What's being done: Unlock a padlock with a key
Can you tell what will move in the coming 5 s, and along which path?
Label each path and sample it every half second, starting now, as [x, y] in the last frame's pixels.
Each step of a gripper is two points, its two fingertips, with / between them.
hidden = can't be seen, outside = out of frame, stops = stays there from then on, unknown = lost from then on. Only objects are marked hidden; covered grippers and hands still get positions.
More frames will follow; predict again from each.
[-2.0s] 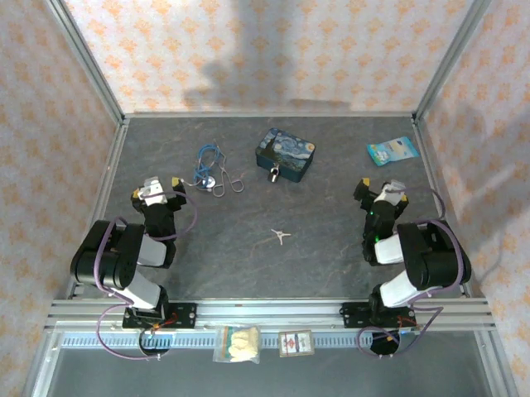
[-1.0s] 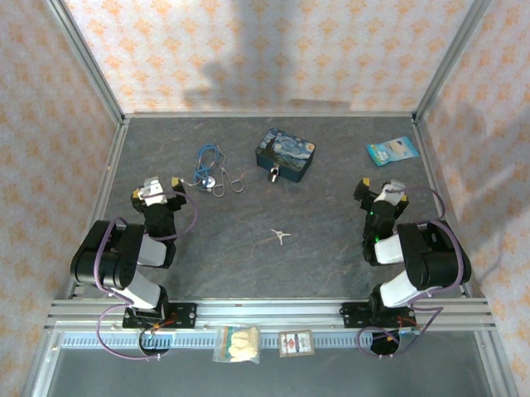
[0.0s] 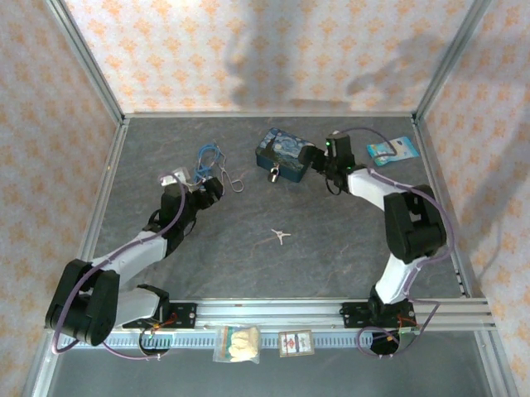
blue painted tin box: [285, 155] [285, 160] [286, 173] [277, 175] stops
small black padlock: [274, 174] [276, 180] [281, 195] [282, 198] [281, 199] hidden hidden hidden [281, 199] [281, 199] hidden
silver keys on a ring: [281, 236] [281, 236] [281, 236] [281, 236] [281, 236] hidden hidden hidden hidden [267, 218] [258, 204]
robot's left gripper: [200, 187]/[222, 179] [201, 199]/[220, 188] [206, 199]/[224, 189] [221, 197]/[239, 190] [218, 194]/[237, 186] [218, 191]/[235, 180] [215, 191]/[232, 181] [216, 191]/[232, 181] [226, 199]/[239, 189] [245, 197]/[252, 192] [257, 197]/[261, 194]
robot's right gripper: [298, 158]/[321, 162] [289, 158]/[306, 160] [300, 175]/[310, 174] [288, 172]/[299, 167] [287, 192]/[303, 186] [268, 236]/[282, 226] [271, 238]/[280, 231] [278, 237]/[281, 234] [276, 235]/[276, 235] [268, 220]/[268, 220] [258, 206]/[258, 206]

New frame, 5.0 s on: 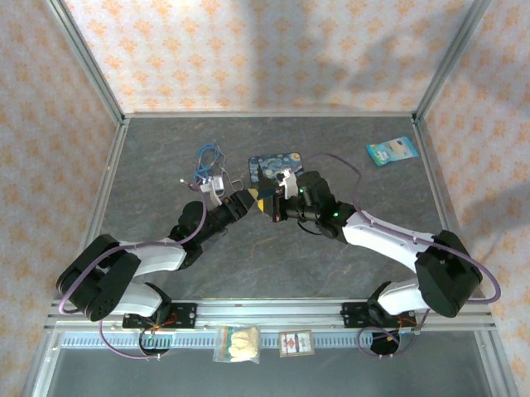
silver keys on a ring: [258, 204] [258, 203] [258, 199] [258, 195] [258, 189] [256, 193] [265, 201] [289, 202] [307, 197] [307, 198] [305, 207]
robot's left gripper: [257, 197]/[261, 194] [262, 195]/[262, 195] [261, 189]/[261, 189] [262, 185]/[262, 185] [262, 182]/[262, 182] [260, 183]/[260, 183] [243, 182]/[255, 181] [272, 210]/[284, 207] [277, 200]/[291, 197] [286, 197]/[296, 196] [290, 198]/[292, 197]
robot's right gripper: [258, 206]/[258, 206] [256, 206]/[256, 206] [261, 198]/[271, 189] [257, 197]/[263, 189] [255, 199]/[257, 194] [254, 197]/[254, 197] [264, 199]/[264, 199] [293, 203]/[293, 203] [307, 200]/[307, 200] [306, 197]/[306, 197] [306, 203]/[306, 203]

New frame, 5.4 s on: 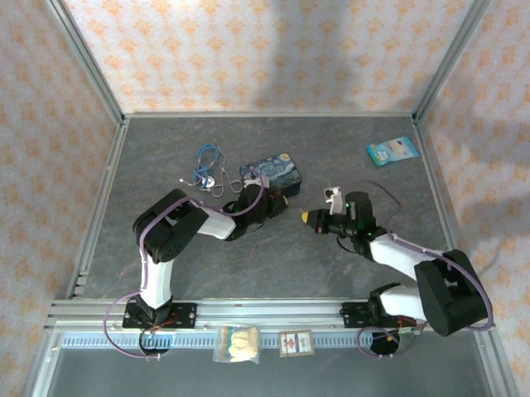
blue painted tin box: [272, 179] [275, 178] [279, 176] [280, 176] [280, 175] [281, 175] [279, 172] [278, 171] [278, 170] stops
small black padlock: [282, 198] [283, 195] [285, 191] [286, 191] [285, 190] [285, 189] [280, 185] stops
silver keys on a ring: [303, 215] [300, 215] [296, 214] [296, 212] [295, 210] [295, 208] [291, 204] stops
robot's left gripper: [289, 201]/[291, 201] [294, 195]/[295, 194] [296, 194]/[296, 194] [295, 197]/[296, 196] [295, 196]/[296, 195] [295, 195]/[296, 195] [291, 192]/[292, 191] [291, 193]/[291, 192] [291, 191]/[291, 190] [292, 188]/[292, 188] [292, 187]/[292, 186]
robot's right gripper: [302, 218]/[302, 218] [293, 224]/[293, 224] [294, 218]/[294, 218] [294, 214]/[294, 214] [293, 213]/[293, 213] [293, 212]/[293, 212] [290, 206]/[290, 206] [290, 207]/[290, 207] [290, 205]/[290, 205] stops

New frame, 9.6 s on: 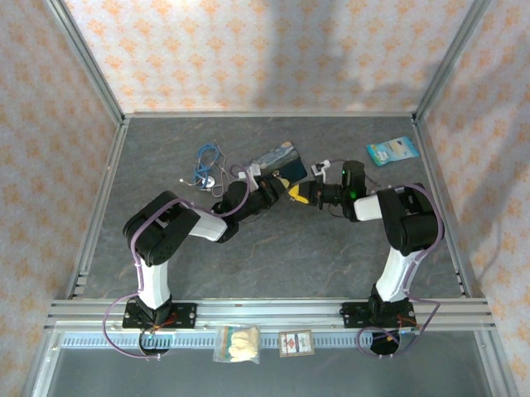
blue painted tin box: [278, 166] [282, 171] [291, 177] [297, 177] [302, 181] [302, 183] [302, 182] [301, 182] [300, 182] [298, 181] [295, 179]
small black padlock: [281, 180] [284, 184] [290, 184] [294, 185] [299, 188] [301, 188] [300, 188] [299, 188] [299, 188] [298, 186] [293, 187]
silver keys on a ring: [291, 194] [293, 197] [298, 198] [302, 200] [305, 202] [305, 206] [305, 205] [305, 204] [305, 203] [303, 202] [300, 202]
robot's left gripper: [294, 187]/[295, 186] [295, 190]/[296, 189] [299, 190]/[300, 190] [303, 191]/[303, 190] [309, 195]/[309, 194] [309, 193]/[309, 193] [308, 193]/[309, 193] [307, 194]/[308, 194] [307, 194]/[308, 194] [306, 193]/[307, 193] [302, 193]/[303, 192]
robot's right gripper: [290, 195]/[290, 195] [292, 197]/[292, 197] [299, 197]/[302, 199] [306, 197]/[310, 199] [303, 201]/[305, 202] [302, 204]/[304, 205] [303, 204]/[304, 205] [305, 202]/[307, 203] [304, 205]/[305, 205] [303, 203]/[303, 203] [300, 202]/[300, 202]

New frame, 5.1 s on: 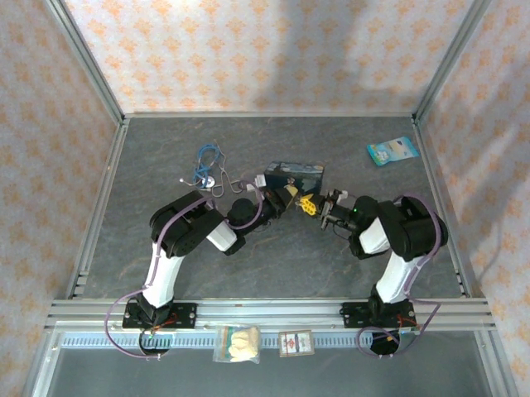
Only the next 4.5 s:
small black padlock: [292, 188] [287, 180] [286, 189] [286, 204] [286, 208] [284, 210] hidden hidden hidden hidden
silver keys on a ring: [299, 202] [295, 191] [295, 198] [295, 215] [293, 218] [290, 220] hidden hidden hidden hidden
robot's left gripper: [301, 194]/[302, 194] [297, 186]/[297, 186] [295, 194]/[295, 193] [296, 209]/[297, 208] [293, 211]/[295, 210] [272, 207]/[281, 202] [244, 196]/[252, 189] [238, 200]/[246, 192] stops
robot's right gripper: [299, 203]/[299, 203] [296, 192]/[296, 192] [297, 197]/[296, 200] [316, 178]/[322, 183] [319, 191]/[329, 195] [300, 198]/[312, 198] [266, 218]/[279, 213] [272, 217]/[282, 212] [278, 215]/[285, 211] [282, 218]/[289, 214]

